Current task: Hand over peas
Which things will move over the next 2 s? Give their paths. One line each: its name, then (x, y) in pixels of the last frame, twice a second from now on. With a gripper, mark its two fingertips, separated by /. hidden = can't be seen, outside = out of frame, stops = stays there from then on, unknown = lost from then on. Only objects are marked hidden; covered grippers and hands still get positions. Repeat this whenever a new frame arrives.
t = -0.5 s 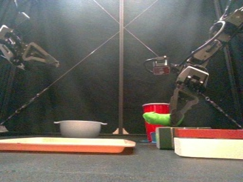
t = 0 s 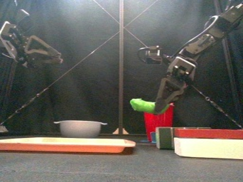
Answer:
green pea pod toy: (149, 107) (130, 90) (127, 91) (123, 92) (121, 93)
left gripper: (61, 55)/(62, 61) (75, 53)/(78, 66) (91, 65)/(91, 75) (106, 76)/(103, 84) (118, 85)/(113, 91)
right gripper: (156, 113)/(159, 110) (134, 96)/(137, 93) (130, 96)/(133, 94) (126, 97)/(129, 94) (123, 97)/(125, 94)

